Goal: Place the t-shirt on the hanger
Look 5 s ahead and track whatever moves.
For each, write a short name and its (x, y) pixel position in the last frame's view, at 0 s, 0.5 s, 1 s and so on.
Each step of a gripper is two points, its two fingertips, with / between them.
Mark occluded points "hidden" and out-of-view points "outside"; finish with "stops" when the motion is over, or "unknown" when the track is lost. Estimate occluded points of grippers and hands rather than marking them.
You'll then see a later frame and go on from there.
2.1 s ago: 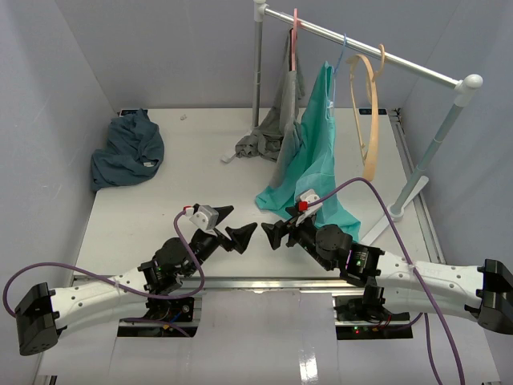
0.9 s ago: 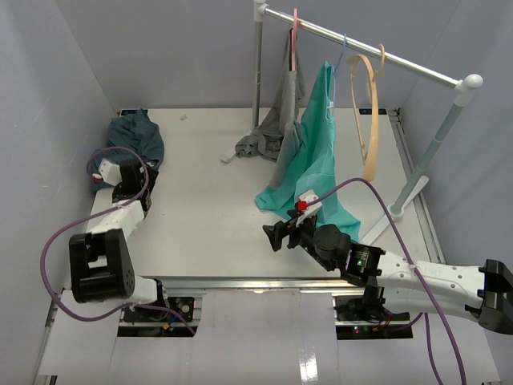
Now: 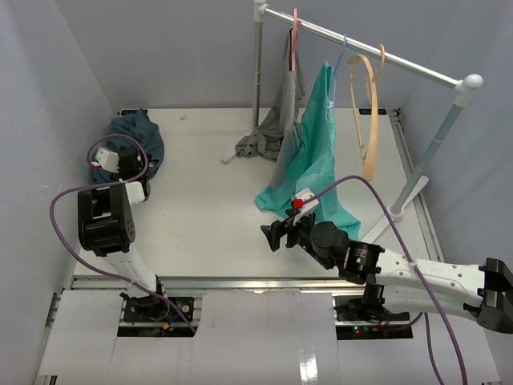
dark blue t-shirt: (130, 152) (130, 152) (161, 166) (196, 186) (209, 197) (206, 197) (206, 197) (205, 198) (205, 197) (205, 196) (206, 190)
robot's left gripper: (133, 170)/(140, 154) (138, 171)/(141, 165) (177, 169)/(177, 169) (211, 221)/(219, 214) (195, 225)/(207, 213) (200, 225)/(200, 225) (183, 227)/(198, 211) (210, 203)/(230, 199) (214, 215)/(229, 214) (208, 222)/(208, 222) (190, 201)/(190, 201)
robot's right gripper: (261, 226)/(284, 211) (262, 226)/(286, 211) (265, 224)/(288, 209) (268, 221)/(292, 206) (233, 209)/(254, 193) (246, 216)/(262, 208) (253, 215)/(253, 215) (253, 208)/(253, 208) (254, 209)/(255, 209) (255, 205)/(255, 205) (253, 188)/(253, 188)

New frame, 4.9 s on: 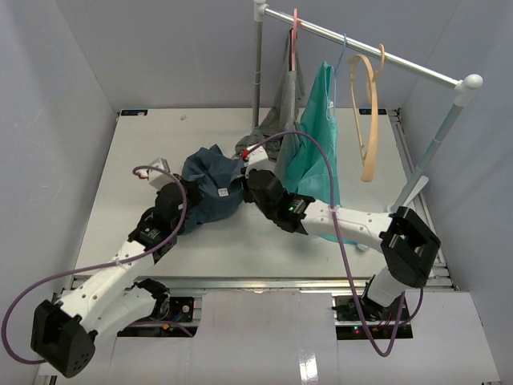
dark blue t-shirt: (206, 189) (209, 194) (210, 197) (210, 197) (210, 197) (212, 196) (215, 196) (218, 196) (223, 196) (230, 195) (230, 197)
robot's left gripper: (196, 183)/(196, 183) (182, 232)/(196, 221) (192, 226)/(210, 220) (198, 225)/(214, 220) (195, 226)/(207, 222) (204, 216)/(204, 216) (183, 104)/(183, 104) (188, 210)/(188, 210) (196, 208)/(196, 208) (205, 211)/(205, 211) (212, 213)/(212, 213)
robot's right gripper: (244, 180)/(244, 180) (261, 207)/(261, 207) (258, 203)/(258, 203) (257, 203)/(257, 203) (256, 203)/(257, 203) (255, 198)/(255, 198) (253, 127)/(253, 127) (258, 198)/(259, 197) (245, 193)/(258, 189) (274, 147)/(294, 142) (358, 110)/(388, 112)

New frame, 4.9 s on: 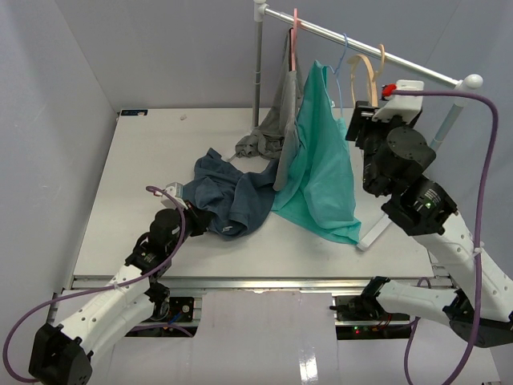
beige hanger: (366, 111) (366, 111) (363, 109) (365, 108) (368, 103) (377, 103) (386, 122) (387, 154) (391, 121) (376, 117) (284, 143)
teal t-shirt: (320, 166) (320, 166) (320, 166) (320, 166) (319, 166) (319, 166) (319, 166) (319, 166) (316, 169) (306, 168) (311, 171)
robot's left gripper: (212, 213)/(212, 213) (215, 213)/(215, 213) (215, 214)/(215, 214) (215, 214)/(215, 214) (214, 214)/(214, 214) (214, 214)/(214, 214) (214, 214)/(214, 214) (214, 214)/(214, 214) (217, 211)/(217, 211) (215, 204)/(215, 204) (215, 193)/(215, 193)
robot's right gripper: (359, 110)/(388, 112) (359, 108)/(386, 109) (359, 108)/(381, 109) (360, 99)/(376, 99) (365, 97)/(369, 97) (376, 94)/(380, 94) (386, 112)/(391, 112) (387, 147)/(392, 147) (395, 112)/(400, 112) (381, 120)/(385, 118) (285, 142)/(288, 140)

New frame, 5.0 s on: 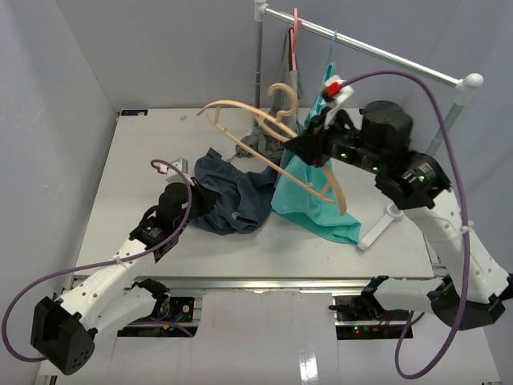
dark blue t-shirt: (229, 195) (228, 195) (227, 195) (227, 195) (227, 194) (226, 189) (225, 184) (221, 178) (224, 178) (229, 186) (234, 194)
beige hanger: (277, 144) (277, 190) (289, 216) (286, 226) (279, 222) (266, 211) (253, 200) (242, 191) (249, 195) (253, 206) (255, 215)
robot's left gripper: (215, 193)/(215, 193) (208, 194)/(208, 194) (210, 190)/(210, 190) (210, 190)/(210, 190) (213, 189)/(213, 189) (217, 179)/(217, 179) (222, 178)/(222, 178) (227, 185)/(227, 185) (206, 174)/(223, 191) (216, 154)/(224, 183) (239, 180)/(238, 208)
robot's right gripper: (285, 142)/(288, 140) (277, 186)/(280, 183) (299, 214)/(301, 211) (290, 226)/(292, 224) (278, 222)/(280, 219) (267, 211)/(269, 208) (253, 202)/(255, 199) (247, 189)/(249, 186) (259, 194)/(261, 192) (265, 212)/(267, 209) (265, 222)/(267, 218)

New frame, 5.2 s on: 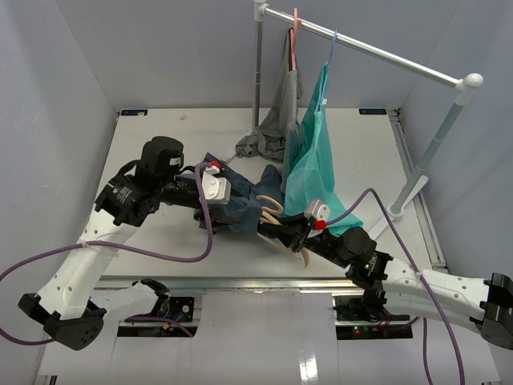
dark blue t-shirt: (236, 197) (226, 198) (220, 202) (212, 207) (204, 215) (187, 224) (188, 225) (188, 225) (188, 225) (185, 235) (189, 238)
beige hanger: (256, 220) (255, 222) (250, 226) (248, 228) (238, 226) (207, 207) (196, 197) (192, 198) (192, 197) (191, 207) (195, 215)
robot's left gripper: (243, 196)/(240, 223) (252, 196)/(249, 222) (252, 219)/(252, 224) (249, 221)/(248, 226) (242, 217)/(243, 221) (203, 205)/(206, 209) (193, 196)/(197, 199) (188, 199)/(192, 202) (189, 199)/(193, 201) (179, 208)/(183, 211) (183, 223)/(186, 227)
robot's right gripper: (265, 223)/(266, 219) (263, 226)/(265, 222) (260, 231)/(261, 228) (258, 230)/(259, 226) (258, 227)/(267, 210) (270, 201)/(287, 186) (248, 206)/(261, 196) (226, 217)/(239, 206) (226, 221)/(236, 213) (247, 196)/(247, 196) (267, 174)/(268, 174)

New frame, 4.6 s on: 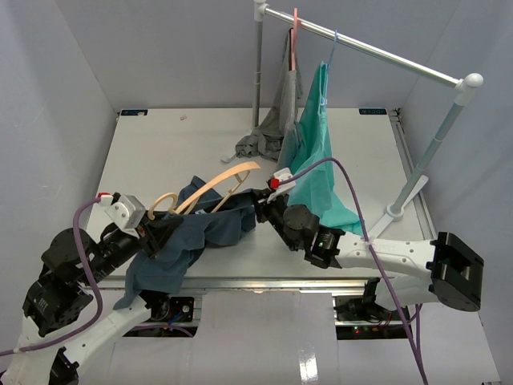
dark blue t-shirt: (184, 238) (190, 237) (195, 234) (210, 238) (227, 244) (231, 244) (234, 242) (243, 239) (244, 239) (241, 241) (238, 243)
beige hanger: (191, 210) (196, 216) (206, 212) (226, 222) (236, 234) (236, 235) (239, 231) (240, 220) (239, 219) (240, 224) (241, 227)
robot's left gripper: (179, 213)/(183, 216) (185, 222)/(188, 226) (193, 208)/(196, 212) (227, 218)/(229, 222) (237, 233)/(238, 238) (239, 233)/(240, 237) (231, 224)/(232, 231) (212, 208)/(219, 224) (208, 196)/(216, 216) (228, 207)/(233, 225) (240, 223)/(241, 227)
robot's right gripper: (251, 190)/(252, 189) (270, 172)/(270, 172) (270, 176)/(270, 176) (240, 205)/(241, 204) (243, 232)/(245, 213) (223, 225)/(224, 215) (230, 217)/(230, 216) (240, 207)/(240, 206) (228, 200)/(228, 199) (233, 211)/(233, 210) (234, 216)/(234, 215)

